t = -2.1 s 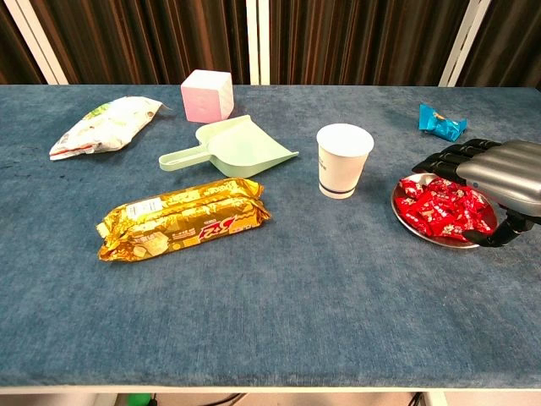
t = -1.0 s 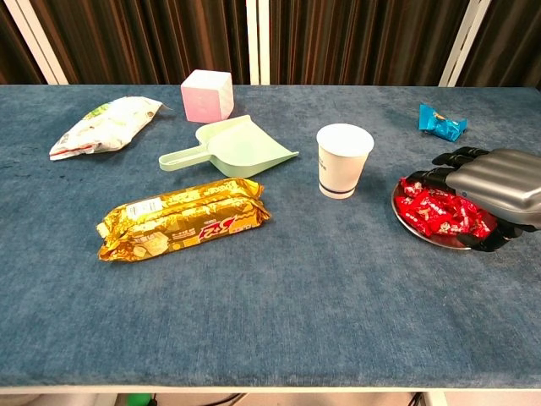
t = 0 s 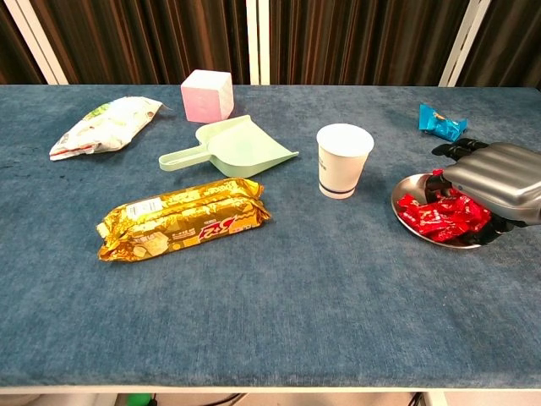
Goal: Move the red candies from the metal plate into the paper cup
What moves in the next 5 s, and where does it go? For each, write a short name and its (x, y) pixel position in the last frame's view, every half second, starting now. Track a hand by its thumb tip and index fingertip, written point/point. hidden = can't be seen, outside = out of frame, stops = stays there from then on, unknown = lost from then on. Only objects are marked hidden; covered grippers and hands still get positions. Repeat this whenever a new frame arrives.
red candy: (452, 210) (457, 211) (458, 205) (449, 176) (435, 100) (367, 120) (341, 132) (336, 132) hidden hidden hidden
red candy: (465, 203) (468, 201) (473, 194) (477, 165) (467, 88) (386, 107) (358, 120) hidden hidden hidden hidden
five-fingered robot hand: (461, 237)/(429, 203) (460, 231)/(444, 205) (460, 220)/(455, 199) (458, 189)/(454, 162) (440, 117)/(440, 85) (372, 130)/(365, 106) (347, 144)/(338, 120) (349, 134)/(351, 122) (366, 116)/(358, 107) (476, 178)/(442, 149) (504, 218)/(475, 189)

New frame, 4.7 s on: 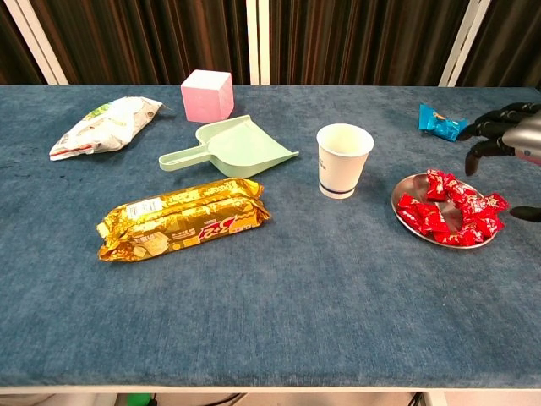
red candy: (489, 225) (488, 225) (486, 223) (468, 176) (405, 123) (347, 134) (340, 151) stops
five-fingered robot hand: (510, 211)/(469, 175) (500, 222)/(478, 199) (492, 229)/(485, 215) (474, 183)/(469, 168) (409, 131)/(404, 116) (362, 126)/(346, 104) (441, 158)/(410, 129) (489, 199)/(458, 171) (483, 215)/(455, 190) (482, 215)/(464, 197) (479, 210)/(473, 195)

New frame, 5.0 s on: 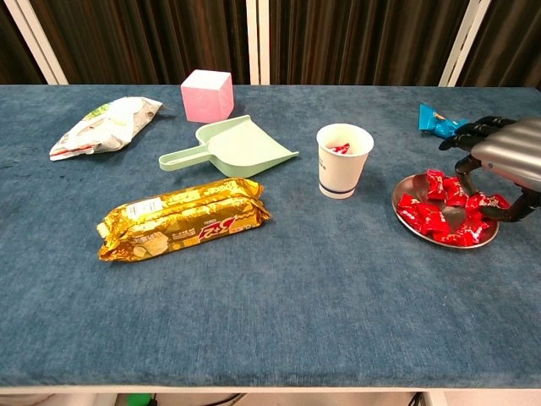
red candy: (475, 206) (426, 125) hidden hidden hidden hidden hidden hidden hidden hidden hidden
red candy: (433, 218) (433, 218) (433, 218) (433, 218) (433, 218) (433, 218) (432, 220) (435, 221) (443, 198) (414, 147) (355, 129)
five-fingered robot hand: (479, 210)/(473, 195) (430, 129)/(428, 114) (380, 134)/(369, 116) (387, 151)/(361, 125) (453, 194)/(413, 159) (460, 227)/(424, 195) (448, 226)/(419, 202) (446, 225)/(429, 208) (449, 205)/(443, 191) (419, 154)/(413, 140) (364, 129)/(349, 110)

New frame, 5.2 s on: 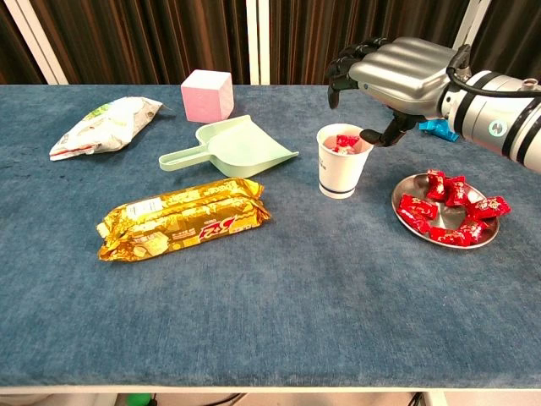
red candy: (456, 191) (456, 191) (456, 191) (456, 191) (460, 195) (459, 200) (442, 168) (375, 130) (348, 145) stops
five-fingered robot hand: (360, 134)/(333, 108) (462, 148)/(427, 111) (489, 188)/(464, 164) (468, 199)/(447, 178) (467, 199)/(455, 185) (470, 198)/(473, 191) (454, 167)/(456, 161) (386, 127)/(384, 118) (379, 135)/(356, 112) (455, 154)/(419, 115) (473, 189)/(442, 157)

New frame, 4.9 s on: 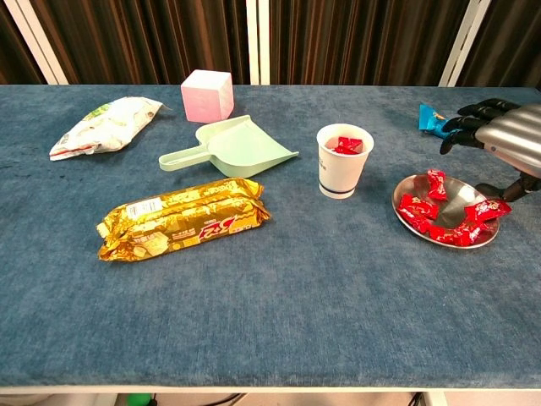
red candy: (436, 185) (438, 188) (439, 191) (442, 195) (444, 191) (400, 124) (352, 138) (344, 139) stops
five-fingered robot hand: (475, 187)/(443, 154) (465, 195)/(438, 167) (456, 201)/(433, 176) (453, 202)/(436, 182) (451, 195)/(441, 181) (407, 119)/(406, 113) (361, 120)/(354, 114) (404, 132)/(374, 94) (487, 189)/(457, 156) (504, 214)/(482, 192) (504, 215)/(493, 201)

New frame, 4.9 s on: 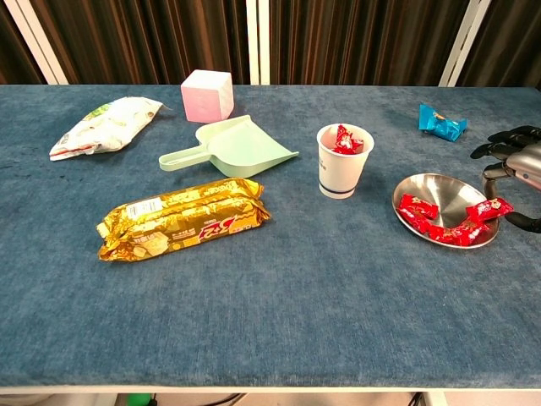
red candy: (489, 210) (489, 210) (487, 169) (412, 116) (373, 128) (363, 138) stops
red candy: (471, 232) (467, 228) (456, 223) (454, 222) (454, 222) (454, 222) (454, 222) (454, 222) (454, 222) (455, 224) (458, 225)
five-fingered robot hand: (506, 216)/(492, 200) (500, 211)/(495, 202) (497, 171)/(494, 162) (423, 117)/(419, 107) (383, 127)/(380, 119) (372, 136)/(371, 129) (370, 138)/(342, 103) (428, 143)/(393, 93) (477, 197)/(447, 164) (478, 219)/(451, 196) (470, 228)/(448, 211)

